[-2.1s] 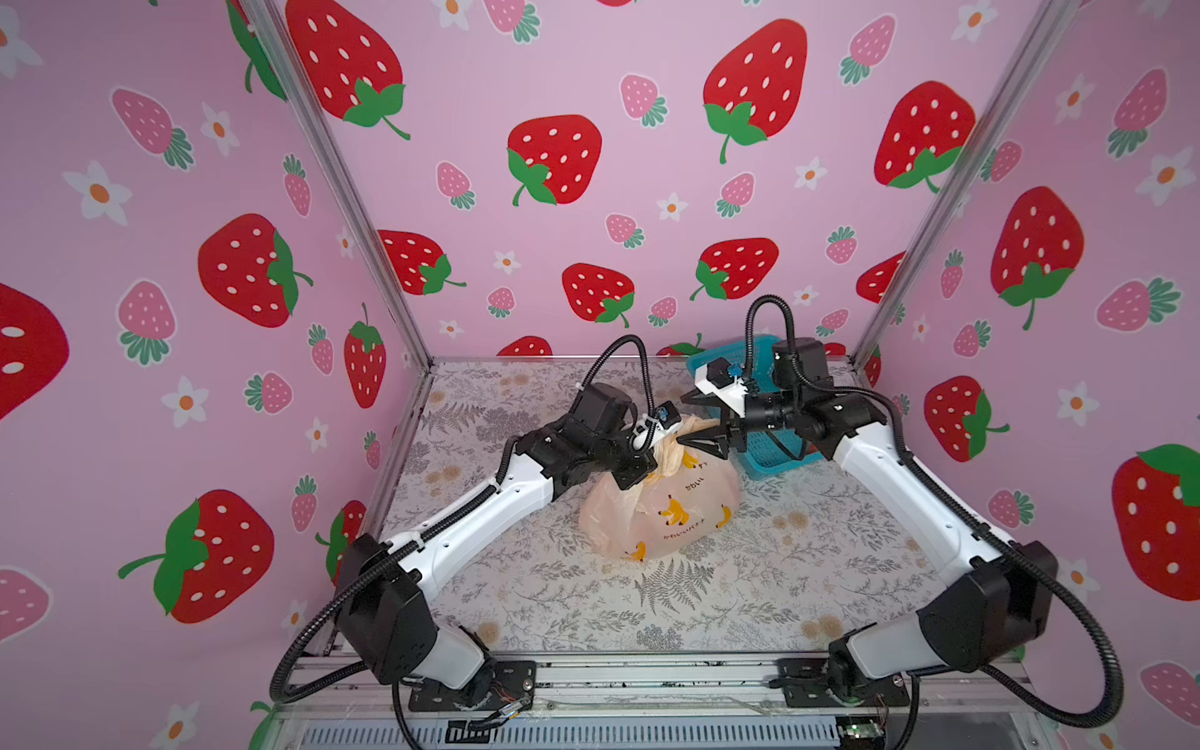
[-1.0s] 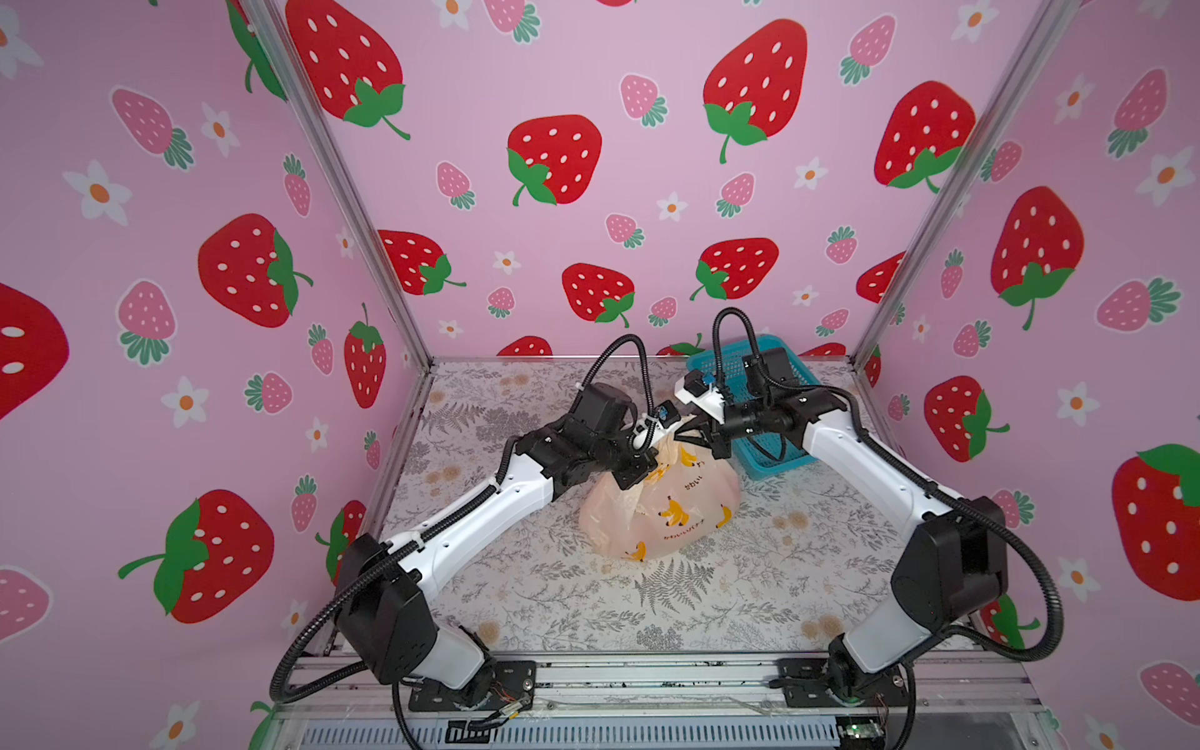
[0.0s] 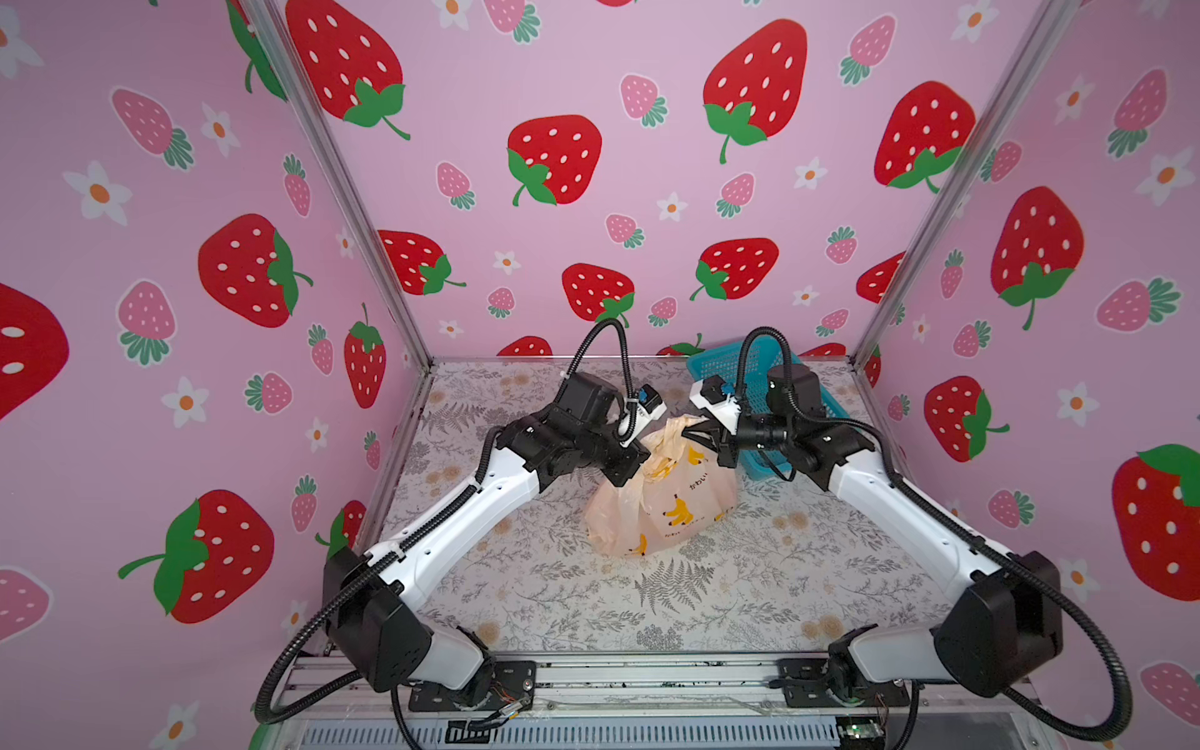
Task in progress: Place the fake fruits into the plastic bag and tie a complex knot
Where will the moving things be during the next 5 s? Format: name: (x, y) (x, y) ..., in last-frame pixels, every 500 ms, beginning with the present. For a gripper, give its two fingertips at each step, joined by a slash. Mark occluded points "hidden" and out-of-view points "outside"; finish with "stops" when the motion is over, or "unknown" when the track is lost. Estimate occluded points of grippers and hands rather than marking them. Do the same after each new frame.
peach plastic bag with yellow prints: (660, 493) (655, 495) (651, 501) (647, 507) stops
robot's left gripper: (648, 453)/(648, 453) (656, 452)/(656, 452) (668, 456)/(674, 458) (650, 455)/(670, 464) (609, 442)/(636, 452) (610, 451)/(626, 455) (624, 449)/(632, 451) (628, 447)/(628, 447) stops
robot's right gripper: (677, 430)/(677, 430) (663, 432)/(663, 432) (659, 425)/(659, 425) (649, 428)/(649, 428) (647, 431)/(647, 431) (645, 433)/(645, 433) (644, 434)/(644, 434) (643, 435)/(643, 435) (645, 444)/(653, 429) (670, 453)/(695, 426) (678, 464)/(689, 450)

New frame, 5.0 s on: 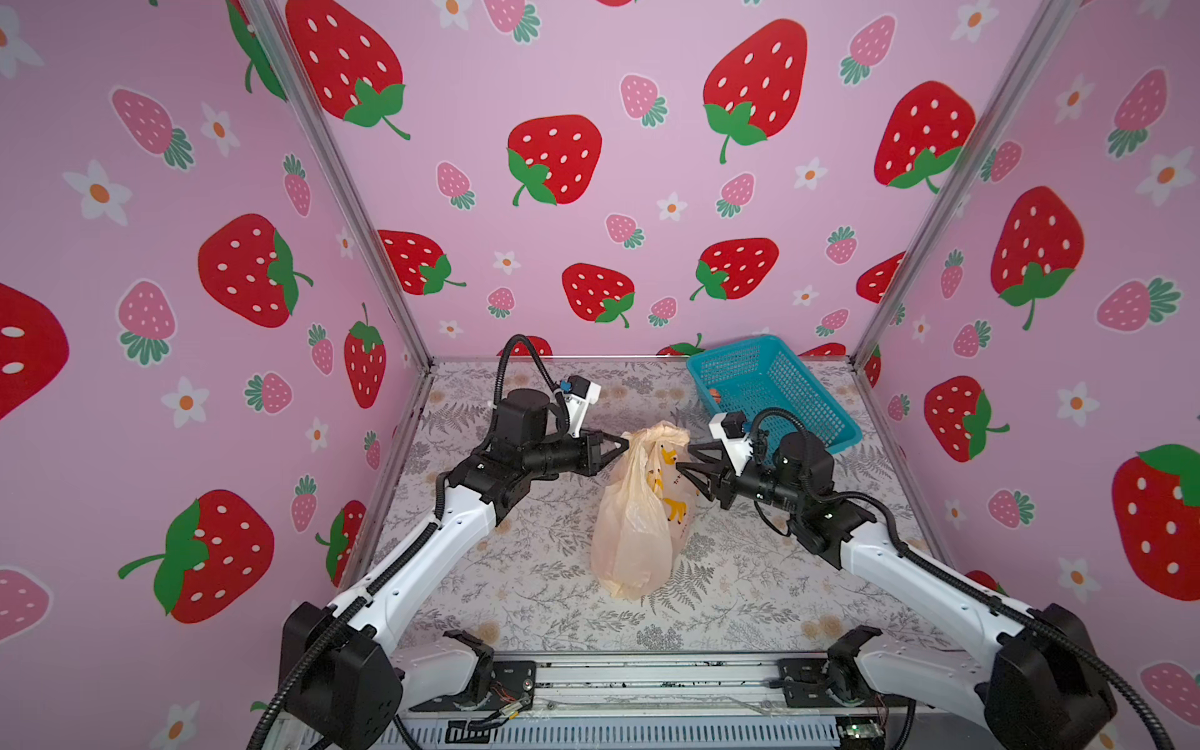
robot's left gripper: (627, 443)/(627, 443) (627, 442)/(627, 442) (627, 443)/(627, 443) (628, 443)/(628, 443) (628, 443)/(628, 443) (628, 442)/(628, 442) (622, 438)/(622, 438) (599, 440)/(599, 440) (575, 462)/(575, 462) (563, 470)/(563, 470) (564, 469)/(564, 469)
robot's right gripper: (677, 464)/(688, 451) (673, 456)/(682, 444) (671, 447)/(679, 438) (673, 443)/(680, 435) (674, 438)/(679, 432) (678, 435)/(678, 435) (690, 447)/(690, 447) (702, 456)/(702, 456) (720, 479)/(720, 479) (729, 488)/(729, 488) (730, 490)/(730, 490)

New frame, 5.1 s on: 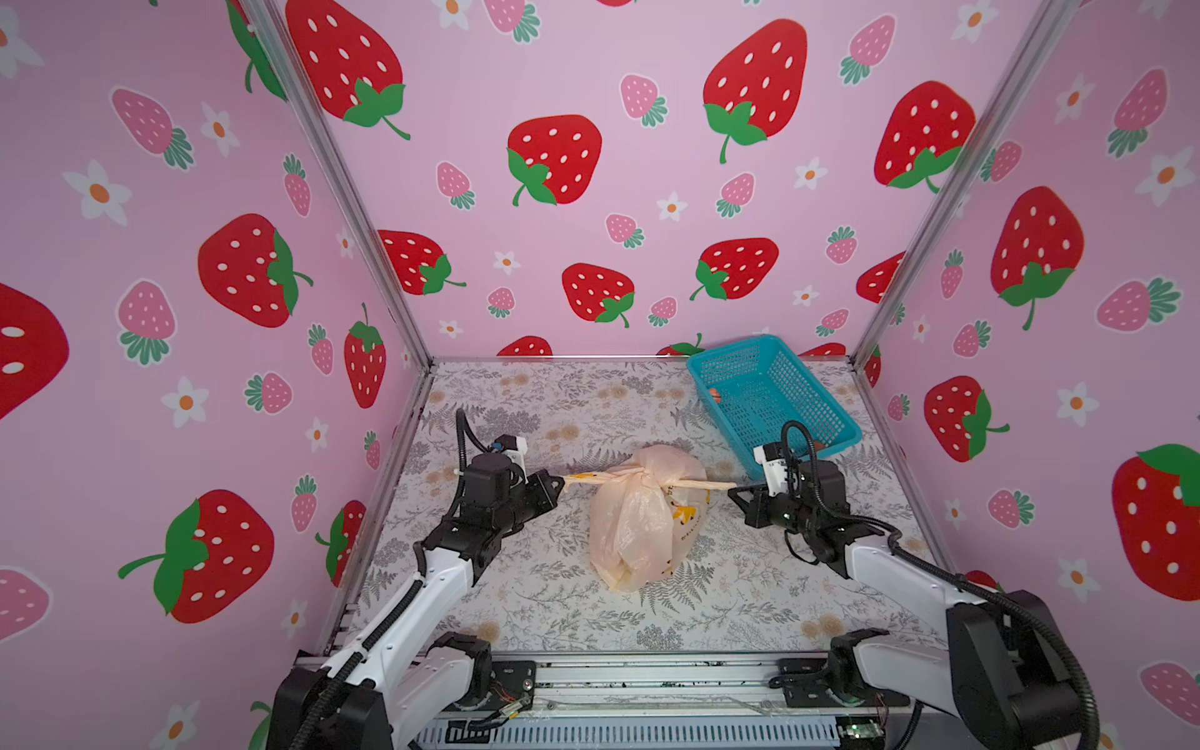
robot's left gripper: (560, 478)/(560, 478) (562, 481)/(562, 481) (560, 490)/(562, 489) (530, 475)/(553, 468) (493, 466)/(533, 455) (462, 481)/(509, 467) (472, 478)/(517, 472) (476, 468)/(520, 464) stops
robot's right gripper: (732, 493)/(732, 493) (736, 495)/(736, 495) (736, 498)/(737, 498) (750, 463)/(765, 461) (765, 441)/(804, 440) (790, 448)/(839, 456) (802, 473)/(851, 484) (798, 466)/(846, 473) (795, 456)/(843, 462) stops

